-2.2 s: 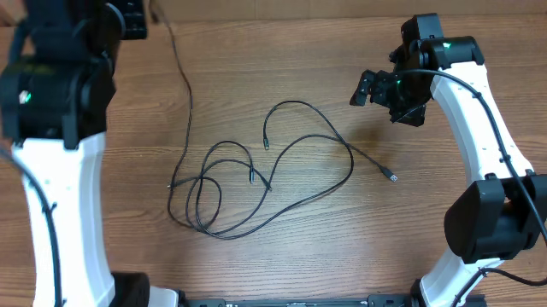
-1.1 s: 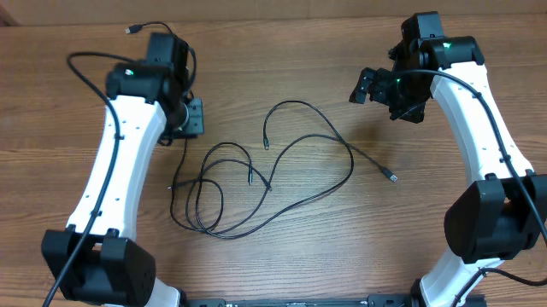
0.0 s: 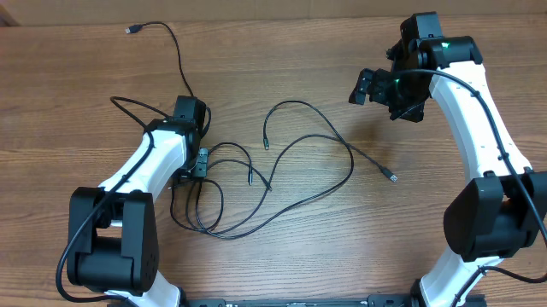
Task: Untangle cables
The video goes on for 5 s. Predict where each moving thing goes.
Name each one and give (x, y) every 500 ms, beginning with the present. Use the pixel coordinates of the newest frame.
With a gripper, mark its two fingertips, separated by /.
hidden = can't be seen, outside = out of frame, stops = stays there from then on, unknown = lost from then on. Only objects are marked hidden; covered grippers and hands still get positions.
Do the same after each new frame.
black cable with dark plugs: (186, 141) (186, 141) (185, 141) (177, 140) (175, 140) (166, 131) (148, 113) (91, 135) (50, 110) (51, 95) (39, 106)
black cable with shiny USB-A plug: (268, 180) (268, 180) (268, 180) (268, 180) (268, 180) (268, 180) (268, 179) (262, 180) (254, 185) stops
robot's left gripper: (172, 171)/(192, 173) (177, 149)/(200, 150) (169, 132)/(185, 133) (159, 139)/(170, 137) (166, 139)/(166, 139) (171, 137)/(171, 137) (93, 4)/(93, 4) outside outside outside outside

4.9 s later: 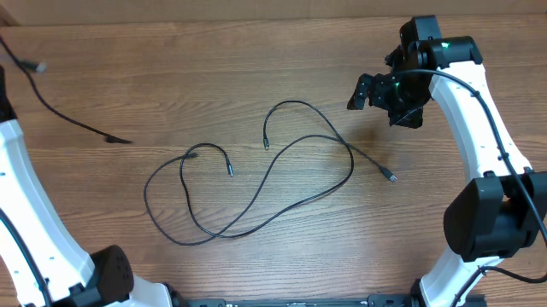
black cable with dark plugs: (47, 102) (40, 130) (57, 156) (61, 152) stops
black cable with slim silver plugs: (266, 171) (266, 171) (266, 171) (266, 171) (266, 171) (266, 171) (266, 171) (266, 171) (266, 171) (268, 156) (275, 118)
black cable with shiny USB-A plug: (254, 185) (254, 185) (254, 185) (254, 185) (254, 185) (254, 185) (254, 185) (254, 185) (254, 185) (251, 181) (245, 172)
robot's left gripper: outside outside (1, 104)/(24, 86) (0, 80)/(20, 62) (161, 84)/(187, 81) (275, 133)/(296, 149) (300, 169)/(317, 187) (292, 185)/(309, 203) (295, 192)/(310, 208) (308, 207)/(312, 212) (313, 166)/(313, 166)
robot's right gripper: (351, 107)/(389, 120) (351, 108)/(389, 121) (351, 108)/(389, 121) (351, 108)/(389, 121) (353, 109)/(391, 122) (393, 104)/(429, 124) stops

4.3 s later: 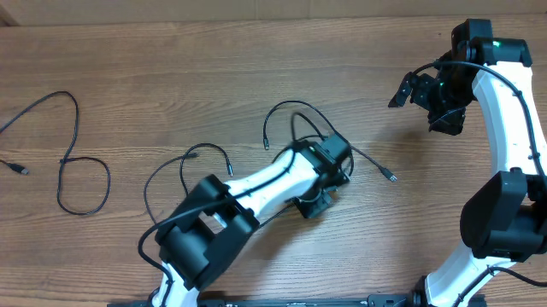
black cable with slim silver plugs: (266, 171) (272, 133) (279, 95) (289, 68) (194, 65) (90, 81) (92, 102) (96, 107) (106, 100) (115, 96) (115, 96)
black cable with shiny USB-A plug: (254, 185) (248, 176) (242, 167) (235, 160) stops
robot's left gripper: (303, 199)/(313, 212) (302, 202)/(302, 202) (321, 63)/(321, 63) outside outside outside (59, 62)/(68, 59) (44, 94)/(83, 70) outside/(22, 10) (89, 34)/(134, 23) (216, 100)/(251, 101)

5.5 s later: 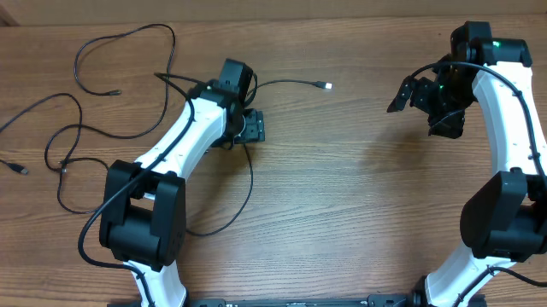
black cable with shiny USB-A plug: (235, 160) (235, 160) (232, 161) (214, 126) (159, 109) (85, 121) (85, 130) (79, 146) (67, 171) (54, 199) (53, 200)
robot's left gripper: (228, 138)/(258, 134) (231, 149)/(249, 147) (236, 147)/(236, 147) (223, 93)/(223, 93) (31, 29)/(32, 29) outside outside outside outside outside (68, 88)/(113, 59)

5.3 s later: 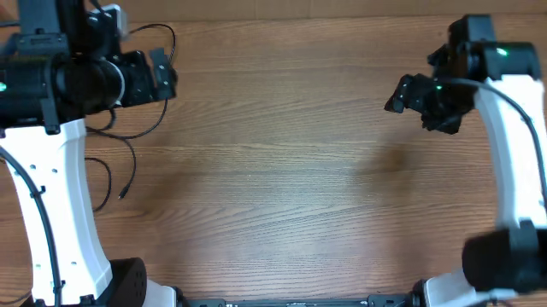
robot's left gripper: (125, 91)/(177, 78) (157, 86)/(214, 82) (145, 84)/(207, 80) (148, 82)/(209, 78) (148, 82)/(210, 78) (148, 83)/(210, 77) (148, 82)/(210, 77) (148, 82)/(210, 77) (148, 82)/(210, 77) (150, 89)/(210, 84) (155, 115)/(208, 124)
robot's right gripper: (389, 107)/(423, 121) (433, 110)/(486, 126) (444, 121)/(500, 138) (437, 115)/(492, 132) (448, 90)/(503, 101) (420, 139)/(456, 147) (416, 161)/(447, 171) stops

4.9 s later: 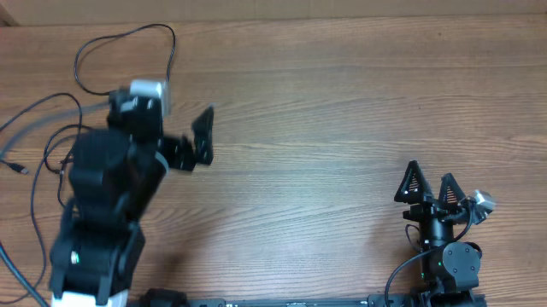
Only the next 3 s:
robot's left gripper: (157, 102)/(211, 109) (164, 157)/(213, 170) (172, 176)/(217, 187) stops

